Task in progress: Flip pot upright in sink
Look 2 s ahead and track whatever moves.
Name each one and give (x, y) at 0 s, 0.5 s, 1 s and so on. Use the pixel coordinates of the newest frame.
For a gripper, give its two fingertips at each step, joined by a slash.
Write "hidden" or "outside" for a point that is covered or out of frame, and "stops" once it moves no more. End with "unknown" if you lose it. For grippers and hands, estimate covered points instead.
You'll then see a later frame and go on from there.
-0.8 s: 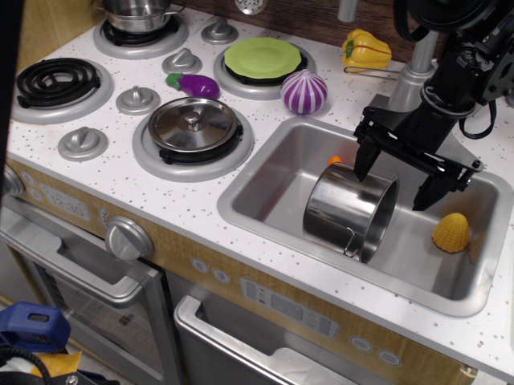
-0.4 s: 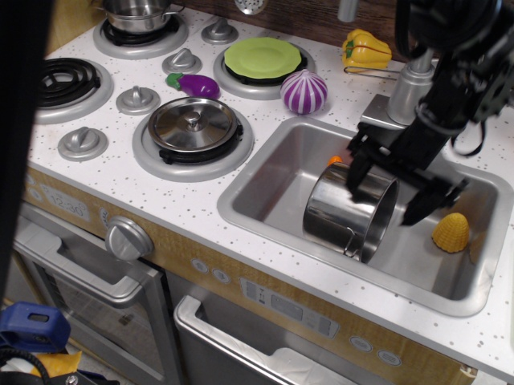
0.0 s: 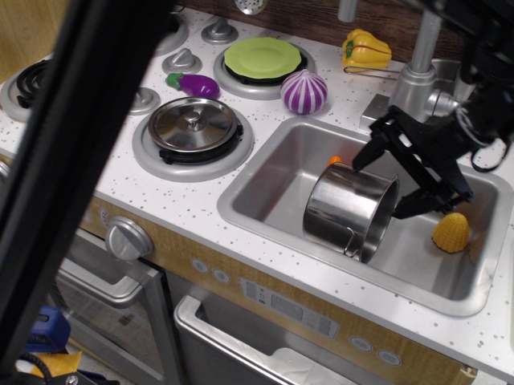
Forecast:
steel pot: (351, 213) (353, 213) (362, 213) (370, 214) (379, 214)
black gripper: (354, 169)/(394, 216) (346, 177)/(378, 223) (339, 186)/(364, 218) (332, 194)/(350, 213) (324, 202)/(337, 209)

